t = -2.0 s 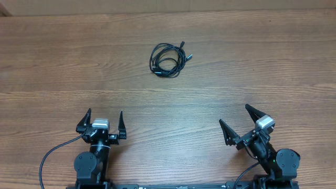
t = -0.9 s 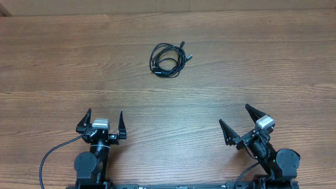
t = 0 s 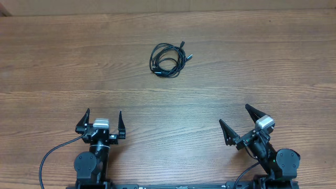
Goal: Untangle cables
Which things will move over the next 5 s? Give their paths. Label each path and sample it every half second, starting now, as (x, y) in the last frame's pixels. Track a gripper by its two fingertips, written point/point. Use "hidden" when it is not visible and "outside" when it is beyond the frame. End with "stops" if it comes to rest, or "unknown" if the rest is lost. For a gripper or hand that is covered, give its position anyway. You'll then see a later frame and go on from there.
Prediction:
robot's left gripper: (90, 110)/(119, 112) (93, 109)/(122, 112) (102, 108)/(130, 115) (97, 93)/(128, 103) (93, 68)/(125, 77) (105, 68)/(133, 77) (115, 68)/(142, 77) (129, 63)/(159, 73) (143, 51)/(166, 58) (157, 51)/(174, 57) (156, 62)/(171, 67)
robot's right gripper: (222, 119)/(245, 105) (222, 119)/(245, 105) (222, 119)/(245, 105) (222, 119)/(245, 105) (222, 119)/(245, 105) (221, 120)/(244, 106) (219, 125)/(238, 110) (227, 109)/(249, 100) (226, 73)/(246, 77) (223, 72)/(242, 79) (226, 71)/(247, 78)

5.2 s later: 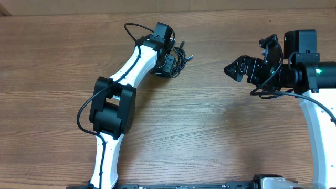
tangled black cable bundle: (169, 60) (171, 63) (163, 64) (164, 64) (169, 66) (172, 70) (159, 70) (142, 72) (148, 80) (156, 99) (165, 107)
robot's left gripper: (157, 64)/(169, 68) (162, 68)/(162, 68) (160, 54)/(160, 54) (162, 45)/(162, 45) (172, 49)/(172, 49) (175, 49)/(175, 49) (144, 40)/(144, 40) (144, 41)/(144, 41) (147, 46)/(147, 46) (172, 70)/(172, 70) (187, 76)/(187, 76)
robot's right gripper: (227, 71)/(248, 78) (228, 70)/(250, 77) (227, 68)/(249, 76) (208, 66)/(227, 70) (193, 59)/(208, 65) (205, 66)/(216, 74) (239, 83)/(240, 84) (203, 66)/(222, 72) (192, 57)/(212, 64) (244, 61)/(264, 78) (252, 64)/(273, 81)

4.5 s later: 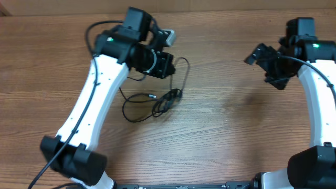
tangled black cable bundle: (158, 100) (166, 107) (174, 114) stops
robot's left gripper: (174, 71)/(174, 71) (185, 75)/(185, 75) (139, 73)/(159, 77) (155, 73)/(172, 78) (188, 105)/(200, 112) (190, 110)/(197, 113) (192, 115)/(199, 117) (193, 115)/(193, 115) (196, 94)/(196, 94) (194, 100)/(198, 102) (193, 105)/(202, 108)
robot's right gripper: (247, 62)/(266, 79) (252, 64)/(273, 81) (252, 66)/(273, 83) (251, 67)/(273, 84) stops

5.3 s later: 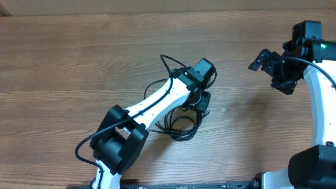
tangled black cable bundle: (174, 115) (174, 115) (174, 115) (177, 111) (183, 99) (189, 82) (188, 78) (182, 77) (181, 75) (182, 68) (181, 72)
robot's left gripper: (194, 105)/(204, 108) (196, 109)/(204, 111) (194, 116)/(204, 118) (199, 120)/(201, 120) (204, 101)/(204, 101) (208, 67)/(209, 67) (206, 58)/(206, 58) (197, 62)/(197, 62) (198, 55)/(198, 56) (193, 42)/(194, 42) (190, 41)/(191, 41)
robot's right gripper: (251, 69)/(273, 85) (251, 68)/(273, 84) (251, 68)/(273, 84) (251, 69)/(274, 85) (251, 69)/(274, 85) (251, 69)/(273, 85) (245, 68)/(267, 83) (242, 62)/(261, 73) (256, 72)/(280, 83) (224, 64)/(241, 64) (194, 63)/(210, 61)

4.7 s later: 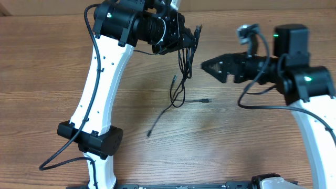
tangled black cable bundle: (183, 70) (179, 74) (177, 75) (183, 80) (210, 105) (210, 112) (221, 109) (224, 109) (226, 110) (225, 107) (212, 92)
robot's left gripper: (194, 42)/(194, 42) (187, 40)/(187, 40) (185, 39)/(186, 39) (180, 40)/(180, 40) (159, 38)/(169, 37) (167, 50)/(178, 53) (186, 68)/(200, 78) (209, 69)/(221, 83) (220, 76)/(231, 90) (224, 85)/(226, 88) (198, 54)/(198, 54)
robot's right gripper: (202, 66)/(217, 62) (184, 63)/(201, 59) (185, 57)/(199, 57) (190, 62)/(190, 62) (215, 63)/(215, 63) (229, 62)/(229, 62) (266, 54)/(266, 54) (263, 57)/(263, 57) (262, 59)/(262, 59) (262, 61)/(262, 61) (269, 68)/(269, 68)

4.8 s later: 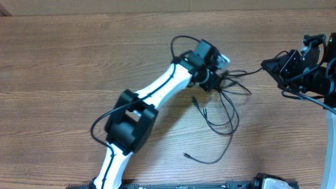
tangled black cable bundle: (222, 102) (198, 77) (177, 59) (172, 65) (177, 60) (177, 65) (183, 65) (190, 64) (253, 86) (216, 95) (187, 101)
robot's left gripper: (213, 79)/(213, 79) (187, 41)/(187, 42) (163, 16)/(163, 16) (168, 21)/(168, 21) (173, 24)/(174, 24) (178, 31)/(178, 31) (176, 34)/(176, 34) (133, 33)/(133, 33) (90, 38)/(90, 38) (112, 39)/(112, 39) (145, 45)/(154, 51)
robot's right gripper: (264, 66)/(264, 66) (272, 70)/(272, 70) (268, 74)/(268, 74) (229, 60)/(239, 62) (207, 62)/(219, 55) (180, 70)/(191, 59) (183, 54)/(183, 54) (222, 52)/(222, 52) (271, 61)/(271, 61) (207, 57)/(207, 57) (220, 44)/(220, 44)

